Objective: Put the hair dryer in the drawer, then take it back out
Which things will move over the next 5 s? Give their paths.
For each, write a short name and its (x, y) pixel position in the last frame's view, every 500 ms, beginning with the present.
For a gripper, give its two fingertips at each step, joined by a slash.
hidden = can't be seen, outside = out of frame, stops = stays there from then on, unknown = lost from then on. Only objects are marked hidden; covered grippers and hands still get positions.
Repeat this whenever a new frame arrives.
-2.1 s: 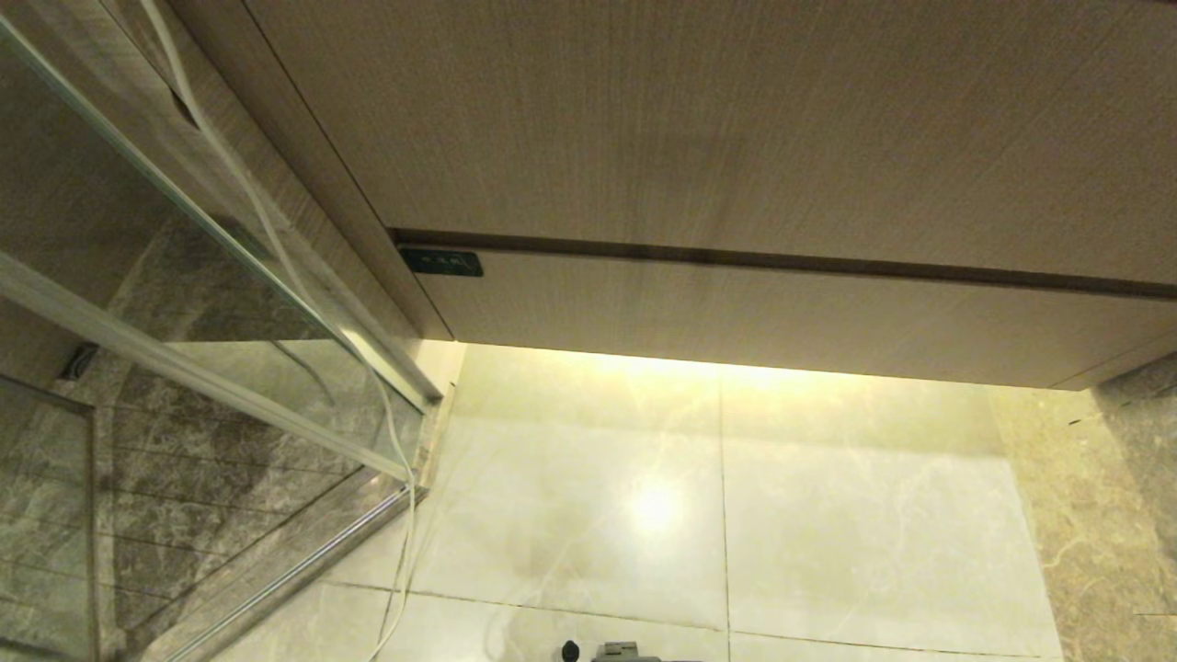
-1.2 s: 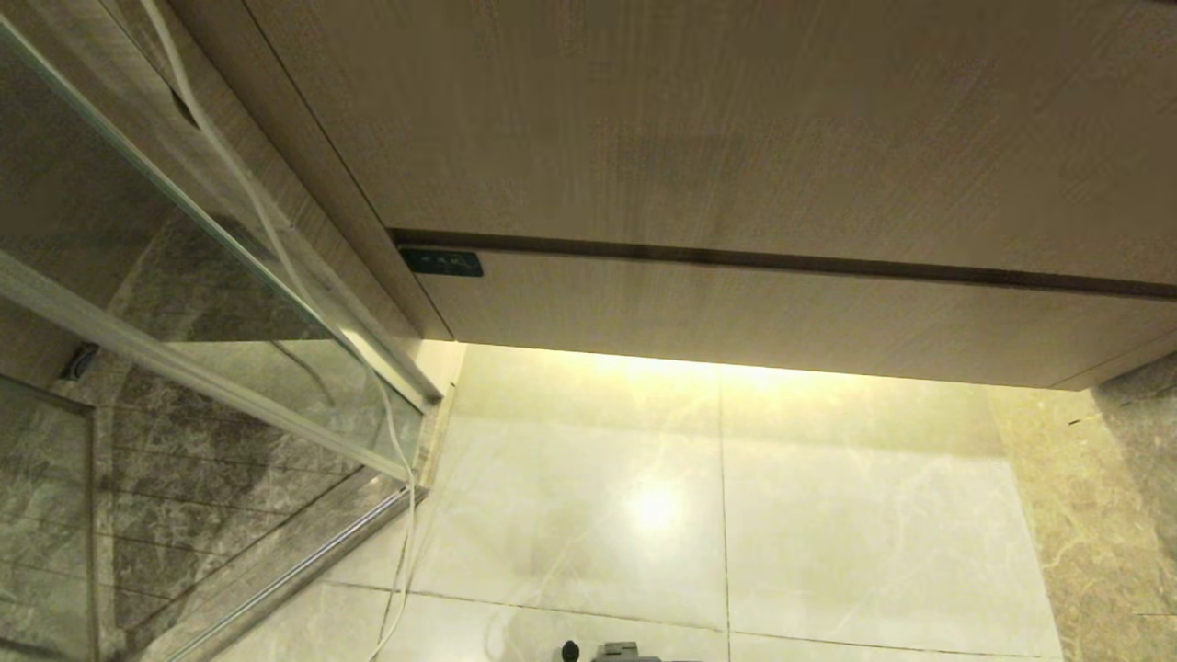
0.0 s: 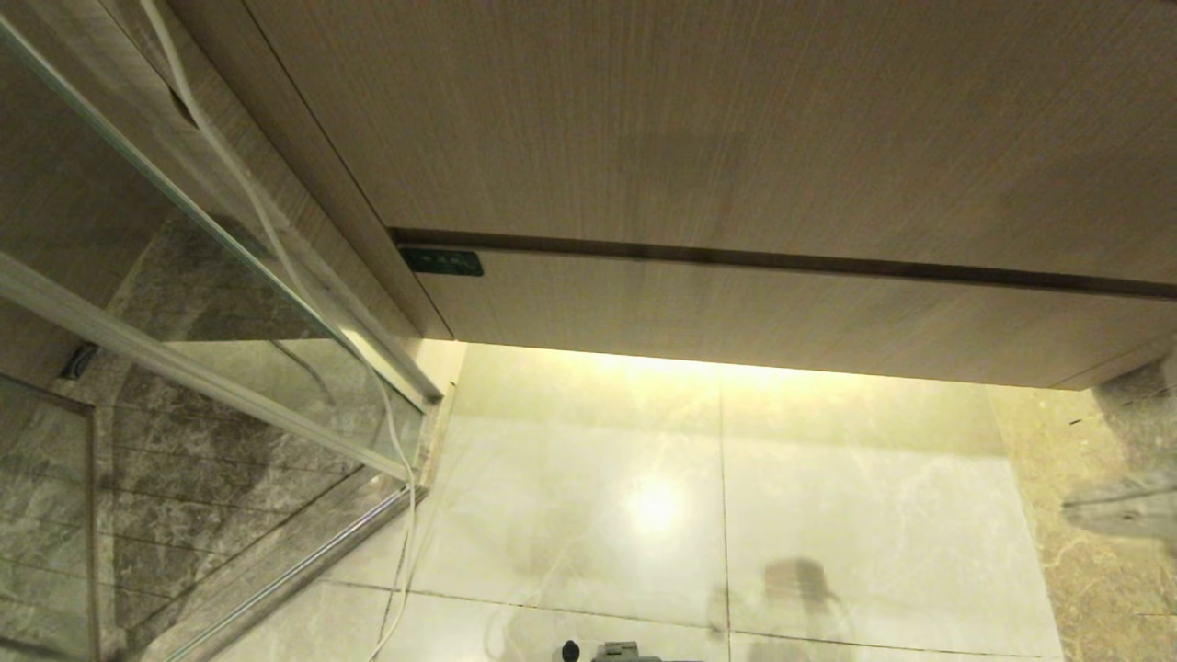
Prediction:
robot's right gripper: (1062, 516)/(1062, 512) (937, 437)/(937, 434) (914, 421)/(913, 401) (849, 415)/(847, 343) (827, 367)/(831, 284) (824, 378)/(827, 292) (836, 365)/(832, 278) (847, 366)/(838, 277) (858, 379)/(846, 288) (868, 383)/(856, 291) (852, 387)/(845, 295)

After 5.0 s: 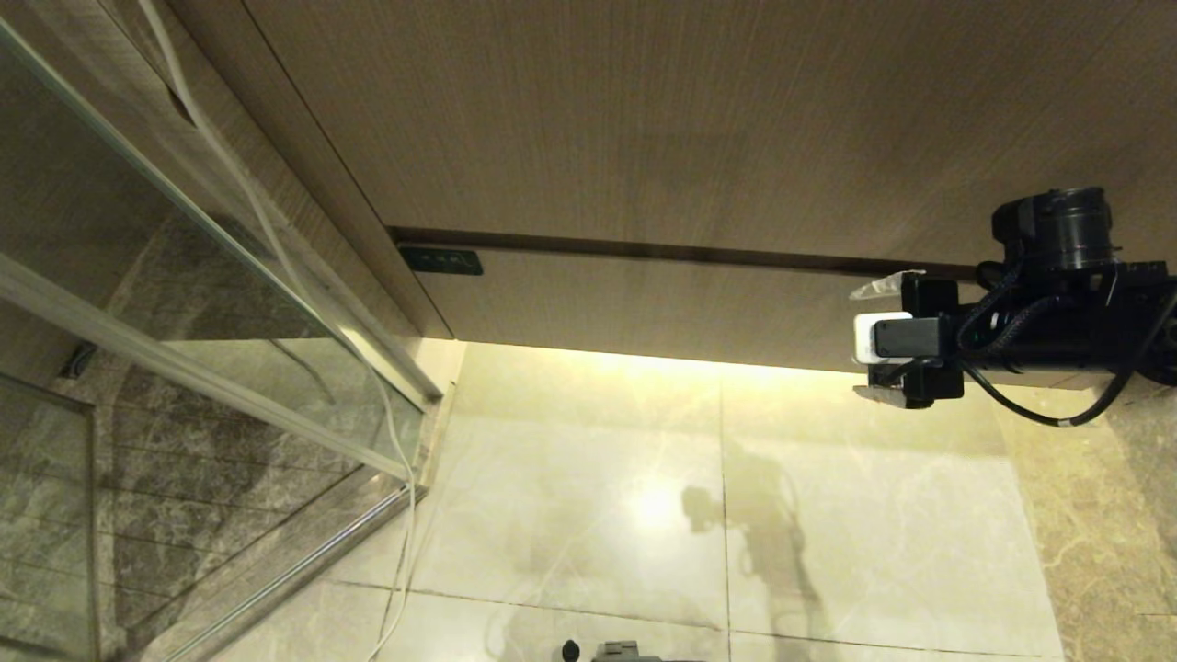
robot's right gripper: (852, 387)/(845, 295) (830, 371)/(834, 281) (820, 355)/(828, 268) (814, 351)/(824, 265) (807, 347)/(820, 264) (807, 346)/(820, 263) (803, 348)/(817, 267) (799, 361)/(810, 282) (803, 384)/(810, 303) (812, 388)/(816, 304) (837, 412)/(836, 322)

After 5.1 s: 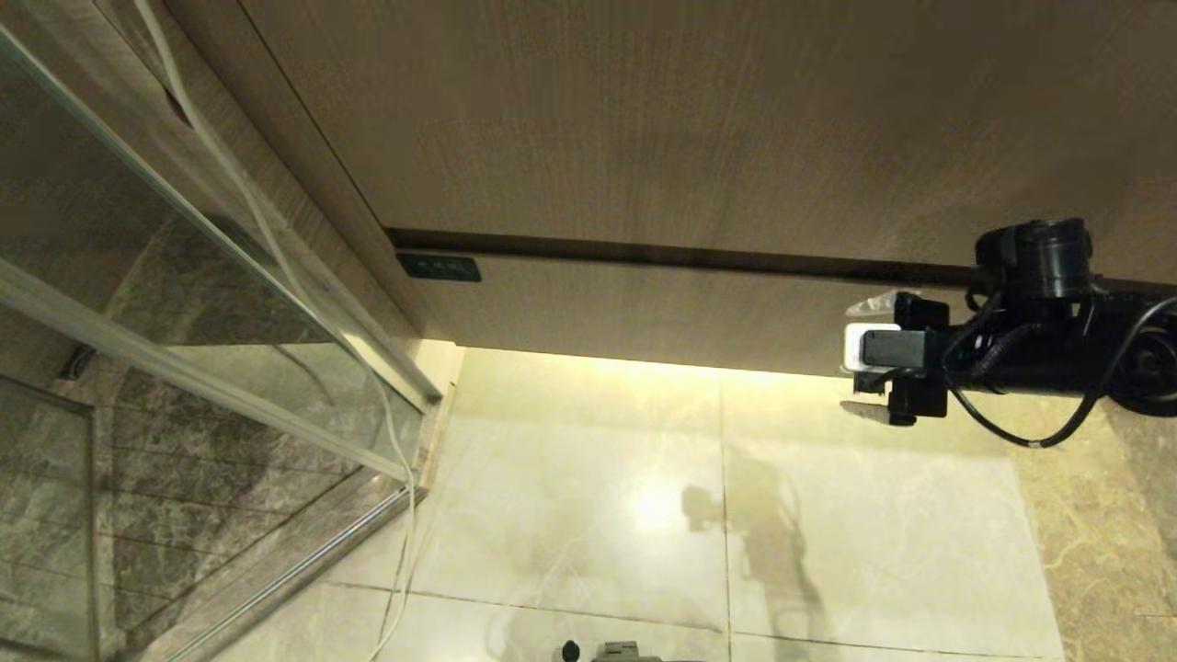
wooden drawer: (769, 313) (769, 309) (769, 309) (769, 309) (769, 309) (769, 309) (769, 309) (769, 309) (769, 314) (770, 336) (771, 352)
robot's right gripper: (840, 404)/(841, 312) (842, 367)/(852, 273) (823, 363)/(834, 275) (807, 356)/(822, 272) (824, 367)/(839, 280) (827, 362)/(842, 274) (816, 348)/(835, 262) (802, 343)/(820, 262) (803, 382)/(812, 302) (816, 415)/(819, 333) (836, 413)/(837, 328)

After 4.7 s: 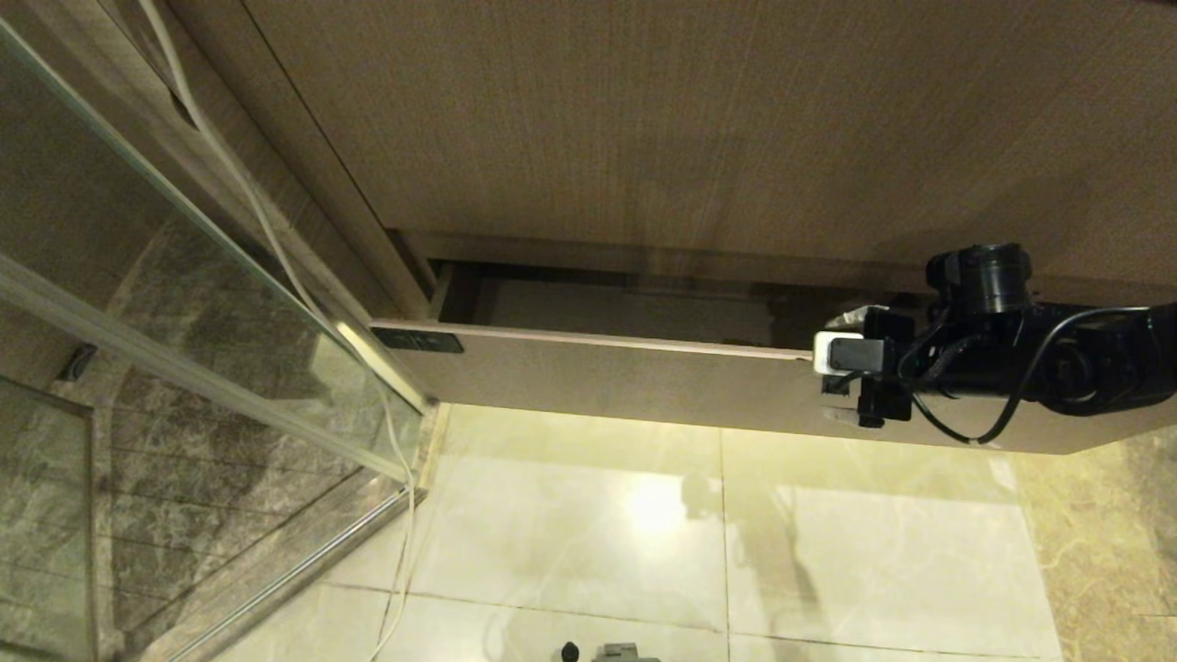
wooden drawer: (771, 349) (771, 355) (772, 366) (773, 383) (775, 408) (777, 433) (778, 452) stops
robot's right gripper: (820, 413)/(822, 329) (861, 421)/(859, 332) (920, 447)/(909, 346) (1071, 451)/(1073, 320) outside outside outside outside outside outside outside

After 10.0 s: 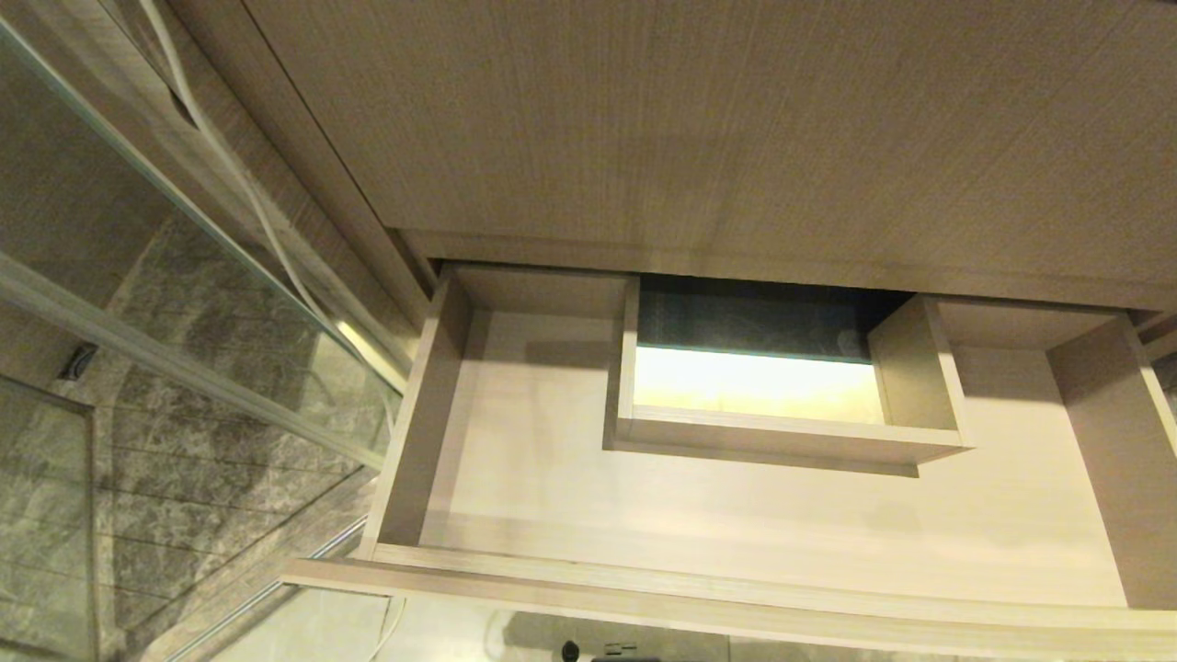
wooden drawer: (778, 452) (778, 452) (778, 452) (775, 459) (767, 480) (758, 497) (746, 508) (741, 513) (740, 516) (741, 517) (771, 517)

